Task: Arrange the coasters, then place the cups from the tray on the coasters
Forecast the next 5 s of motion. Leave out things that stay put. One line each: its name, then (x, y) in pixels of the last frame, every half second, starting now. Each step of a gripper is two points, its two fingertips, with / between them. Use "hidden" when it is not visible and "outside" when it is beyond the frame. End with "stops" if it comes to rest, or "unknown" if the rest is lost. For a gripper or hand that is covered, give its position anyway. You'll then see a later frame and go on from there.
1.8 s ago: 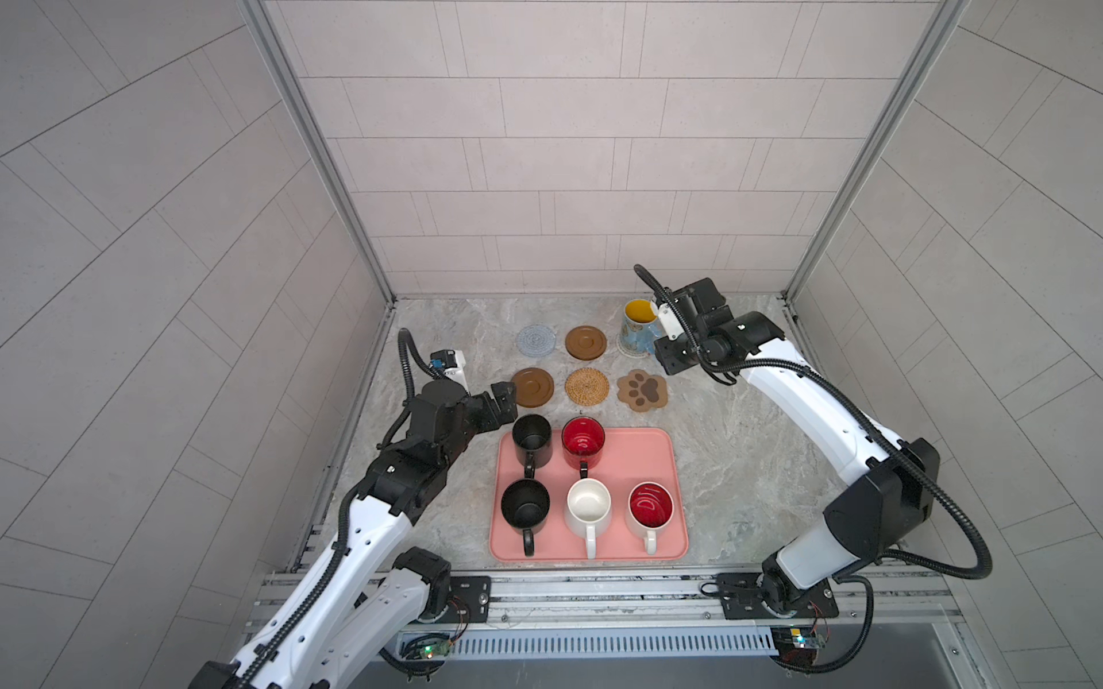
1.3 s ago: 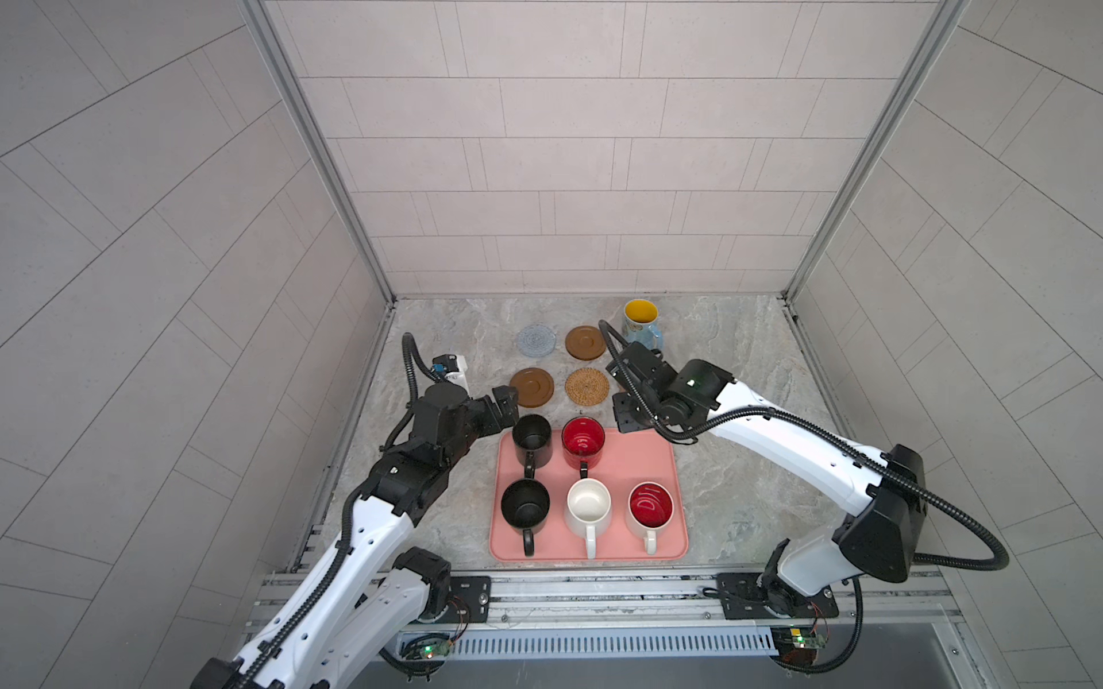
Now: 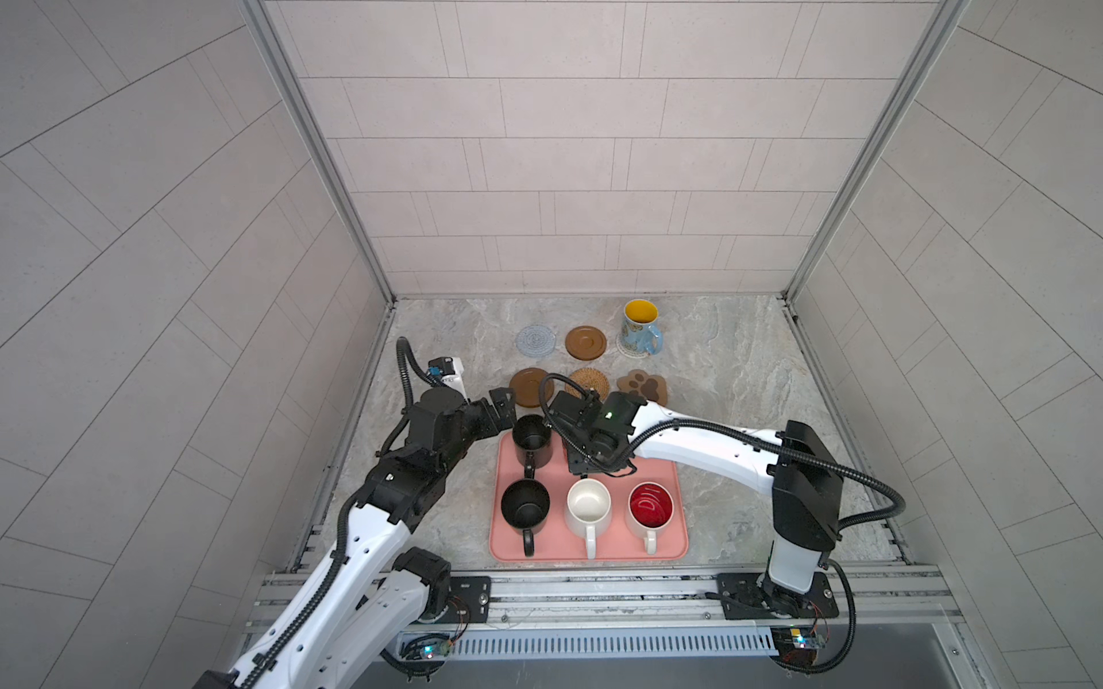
red mug: hidden hidden (583, 443) (585, 443) (587, 443) (588, 439) (589, 431) (589, 422) (587, 393) (594, 371) (597, 355)
right gripper: (572, 472)/(589, 472) (575, 473)/(589, 472) (587, 471)/(597, 467) (593, 471)/(602, 467) (599, 473)/(607, 468) (602, 473)/(611, 468) (603, 467)/(612, 462) (605, 462)/(614, 456) (603, 430)/(611, 424) (609, 401)/(617, 395) (610, 381)/(619, 376)

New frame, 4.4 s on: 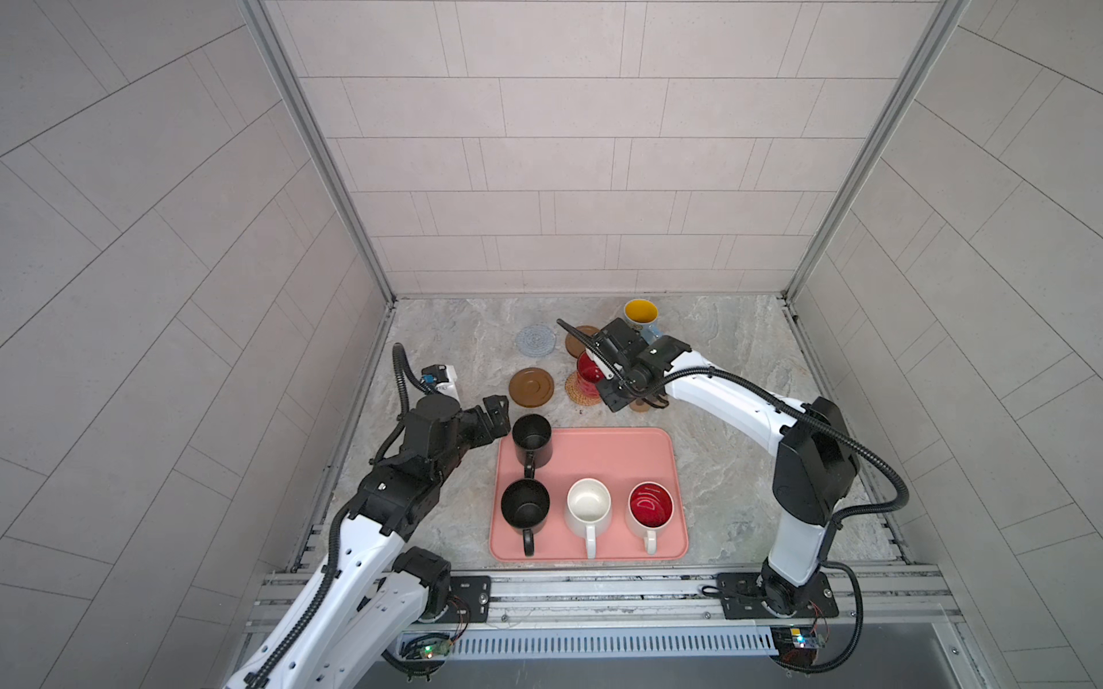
red mug: (593, 374) (596, 358) (600, 343) (595, 337) stops
right gripper: (608, 405)/(617, 400) (610, 384)/(619, 379) (612, 367)/(620, 362) (607, 359)/(616, 354) (602, 357)/(611, 352) stops

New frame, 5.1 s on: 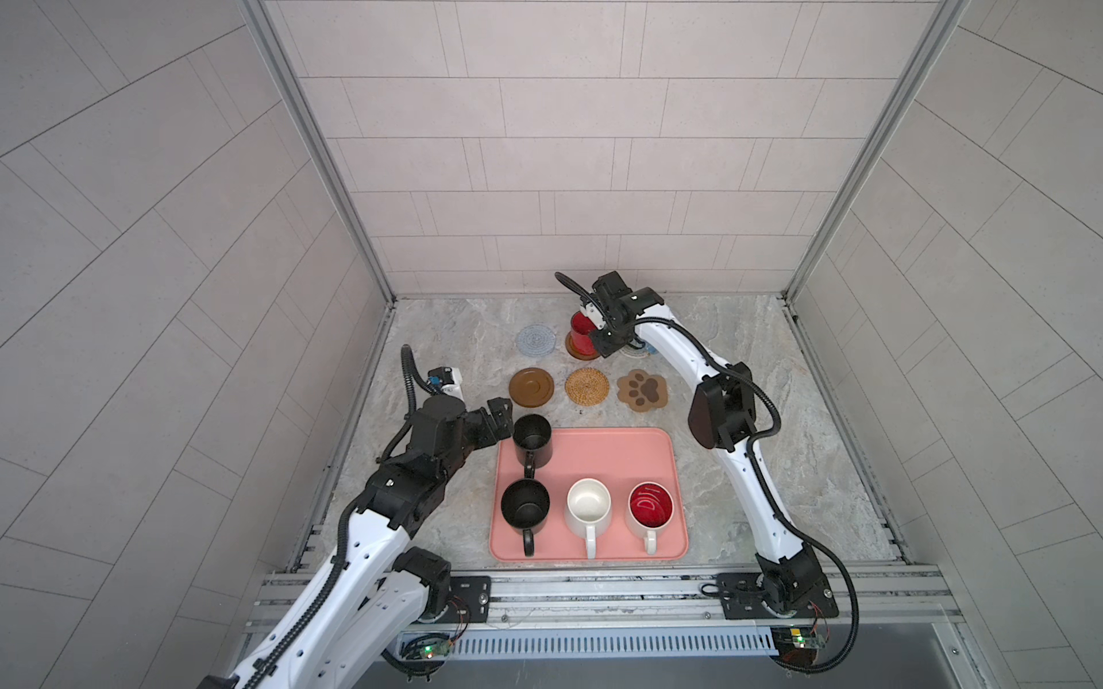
left gripper: (512, 432)/(508, 403) (512, 435)/(509, 405) (516, 439)/(513, 410) (525, 448)/(523, 424) (537, 463)/(530, 452) (540, 469)/(531, 465) stops
right gripper: (600, 355)/(612, 346) (610, 341)/(622, 334) (634, 372)/(644, 363) (666, 416)/(664, 396) (670, 419)/(669, 399) stops

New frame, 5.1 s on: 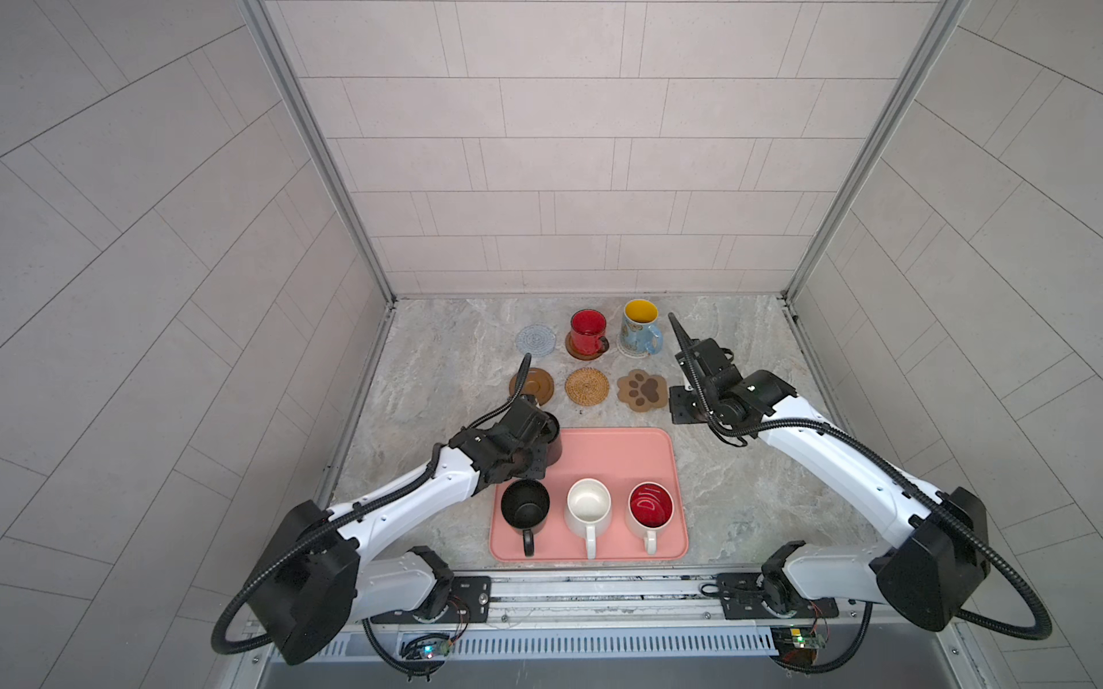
narrow black mug: (541, 439) (541, 437) (540, 435) (537, 432) (533, 425) (529, 413) (527, 396) (526, 373) (526, 350) (529, 332) (530, 322)
left gripper: (538, 472)/(529, 470) (535, 471)/(527, 469) (533, 469)/(525, 467) (532, 466)/(523, 465) (530, 461)/(521, 459) (531, 449)/(523, 448) (536, 432)/(528, 431) (544, 402)/(535, 404) (550, 372)/(542, 376) (555, 350)/(548, 355) (556, 338)/(549, 343)

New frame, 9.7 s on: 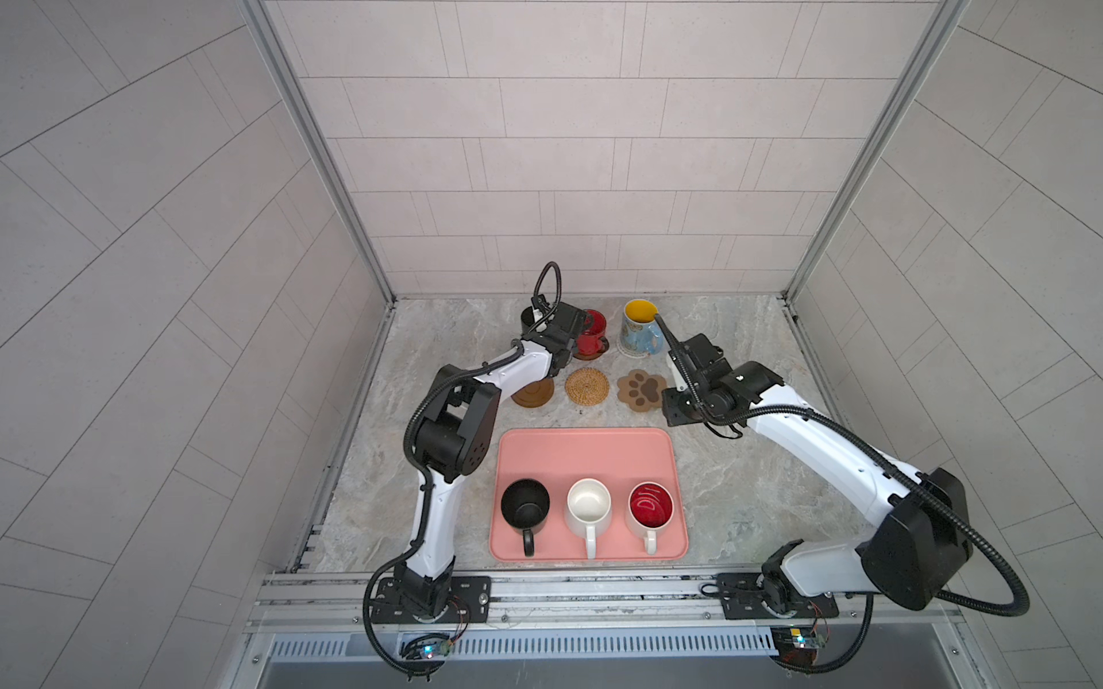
left gripper: (560, 346)/(541, 350) (559, 355)/(540, 355) (547, 374)/(531, 371) (532, 395)/(521, 389) (524, 411)/(513, 404) (519, 418)/(509, 411) stops
right gripper: (667, 424)/(664, 403) (674, 422)/(671, 402) (669, 441)/(666, 419) (662, 464)/(658, 442) (656, 497)/(652, 476) (647, 532)/(660, 527) (644, 543)/(660, 542) (643, 547)/(658, 547) (643, 548)/(654, 548) (643, 539)/(653, 539) (643, 529)/(653, 529)

